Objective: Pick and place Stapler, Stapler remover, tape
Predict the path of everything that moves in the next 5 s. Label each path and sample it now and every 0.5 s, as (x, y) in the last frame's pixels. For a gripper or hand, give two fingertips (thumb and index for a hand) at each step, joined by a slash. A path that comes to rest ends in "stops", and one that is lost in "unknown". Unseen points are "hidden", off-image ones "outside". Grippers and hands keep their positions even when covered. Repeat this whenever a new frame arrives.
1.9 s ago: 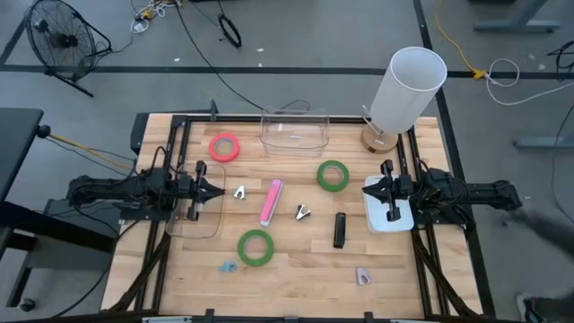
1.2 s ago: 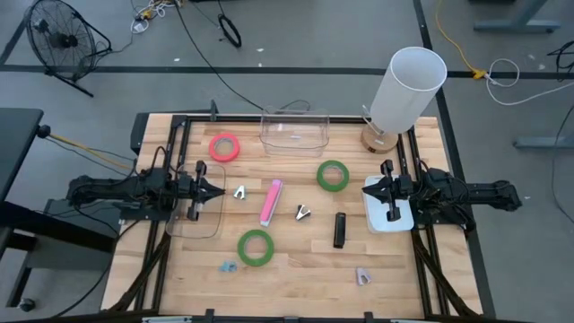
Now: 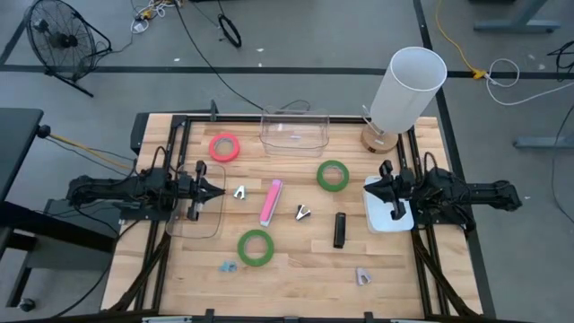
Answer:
robot's right gripper: (364, 188)/(364, 187) (380, 173)/(379, 172) (393, 163)/(392, 162) (406, 151)/(405, 150) (404, 134)/(404, 133) (398, 125)/(397, 123) (370, 139)/(370, 138) (357, 150)/(357, 148) (337, 176)/(337, 175) (324, 182)/(323, 181) (318, 186)/(318, 185)

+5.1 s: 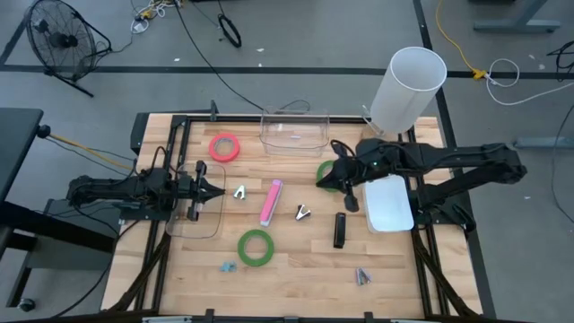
black stapler: (340, 230) (340, 230) (340, 230) (340, 230) (340, 230) (340, 230) (340, 230) (340, 231) (332, 227) (320, 218) (296, 183)
robot's right gripper: (317, 187)/(317, 186) (322, 198)/(321, 193) (333, 214)/(324, 199) (348, 221)/(334, 214) (348, 226)/(335, 222) (348, 228)/(336, 225) (349, 223)/(337, 220) (346, 225)/(340, 223) (346, 225)/(340, 223) (327, 215)/(321, 211) (304, 181)/(300, 174)

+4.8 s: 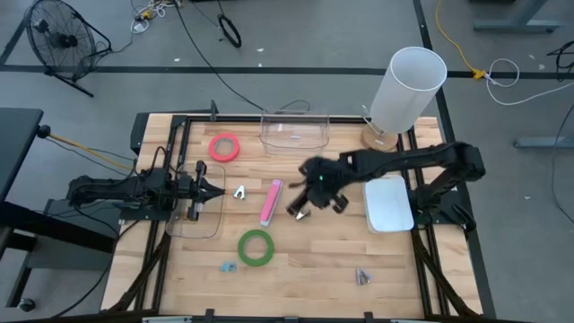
black stapler: (302, 198) (287, 160) (280, 146) (280, 137) (289, 123) (294, 122) (297, 122) (300, 114) (305, 113) (303, 119) (301, 124)
human hand: outside outside outside outside outside (328, 321)/(335, 309) (334, 320)/(337, 302) (338, 321)/(343, 306) (341, 321)/(349, 314) (331, 321)/(341, 307) (321, 321)/(333, 300)
robot's right gripper: (311, 196)/(306, 190) (297, 163)/(296, 155) (290, 151)/(290, 143) (289, 143)/(289, 136) (297, 129)/(298, 122) (302, 129)/(303, 122) (305, 126)/(306, 120) (309, 120)/(310, 114) (315, 118)/(316, 112) (310, 123)/(311, 117) (308, 129)/(308, 124)

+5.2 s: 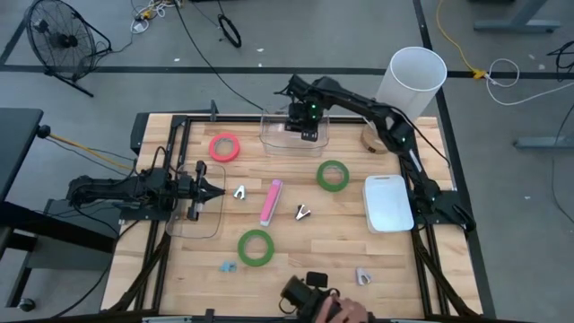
human hand: (317, 321)/(330, 298) (312, 321)/(329, 295) (309, 320)/(329, 293) (309, 320)/(330, 293) (312, 321)/(329, 294) (334, 315)/(334, 286) outside outside outside outside outside
robot's right gripper: (307, 131)/(308, 126) (306, 132)/(307, 127) (307, 134)/(308, 128) (306, 133)/(307, 127) (306, 136)/(308, 125) (307, 125)/(309, 112) (300, 133)/(300, 119) (286, 162)/(282, 148) (277, 185)/(269, 171) (273, 198)/(262, 185) (274, 199)/(262, 187)

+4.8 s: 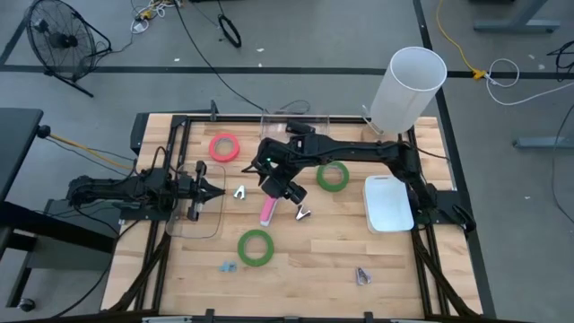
robot's right gripper: (274, 197)/(261, 185) (281, 204)/(269, 194) (278, 196)/(269, 183) (281, 197)/(269, 185) (275, 203)/(263, 193) (276, 207)/(264, 198) (277, 206)/(264, 197) (276, 201)/(265, 190) (295, 193)/(289, 178) (322, 184)/(324, 170) (333, 192)/(335, 179)

